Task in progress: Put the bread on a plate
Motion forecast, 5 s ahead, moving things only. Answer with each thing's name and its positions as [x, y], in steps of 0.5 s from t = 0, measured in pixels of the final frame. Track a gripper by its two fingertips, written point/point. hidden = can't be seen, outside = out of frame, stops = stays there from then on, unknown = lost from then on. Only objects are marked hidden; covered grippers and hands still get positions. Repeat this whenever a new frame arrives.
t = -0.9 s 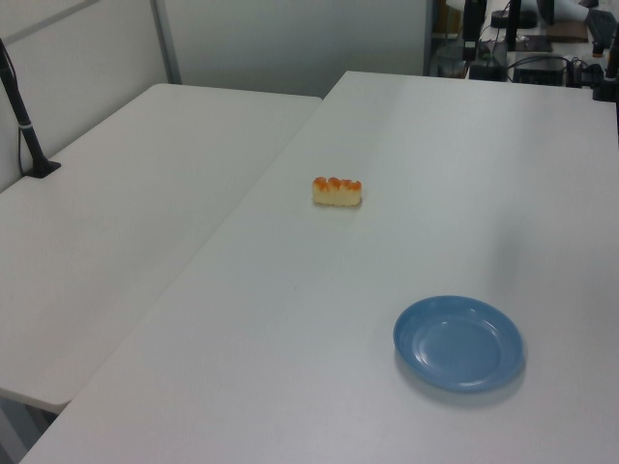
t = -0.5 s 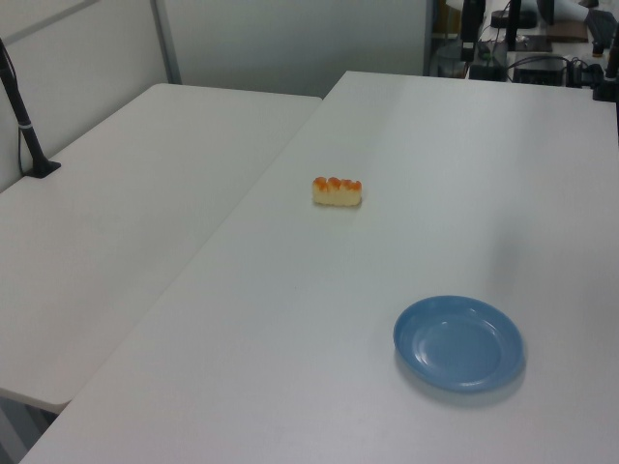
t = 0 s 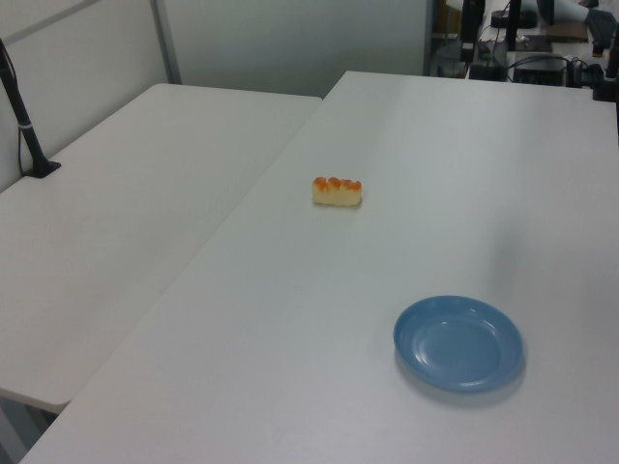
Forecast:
yellow bread with orange top: [337, 191] [337, 191] [337, 191] [337, 191] [337, 191] [337, 191] [337, 191] [337, 191] [337, 191] [344, 169] [368, 153]
gripper: [471, 42]/[466, 61] [461, 45]/[455, 64] [448, 57]/[441, 77] [418, 94]/[411, 115] [381, 126]/[374, 148] [361, 151]/[351, 175] [349, 163]/[336, 187] [350, 170]/[338, 194] [349, 182]/[340, 200] [347, 179]/[344, 185] [377, 141]/[374, 147]

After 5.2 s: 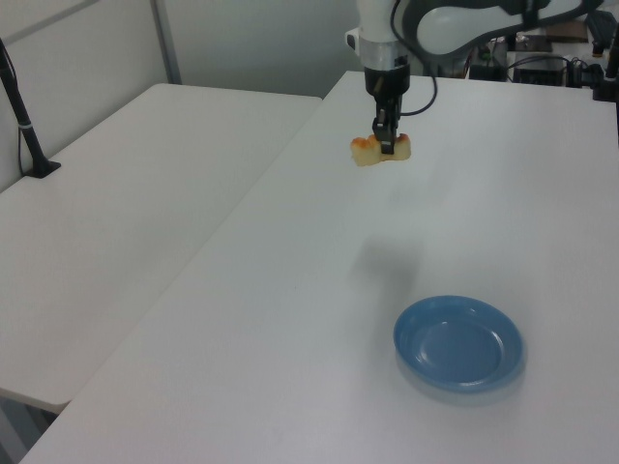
yellow bread with orange top: [381, 150] [436, 190] [451, 254] [443, 306] [452, 333] [463, 338] stops
gripper: [390, 146]/[388, 151] [449, 184]/[450, 188] [461, 248]/[461, 253] [445, 304]/[444, 308] [462, 336]/[461, 341] [465, 316]/[459, 349] [467, 283]/[456, 321] [459, 121]/[447, 153] [464, 51]/[454, 77] [467, 28]/[450, 46] [468, 26]/[455, 42]

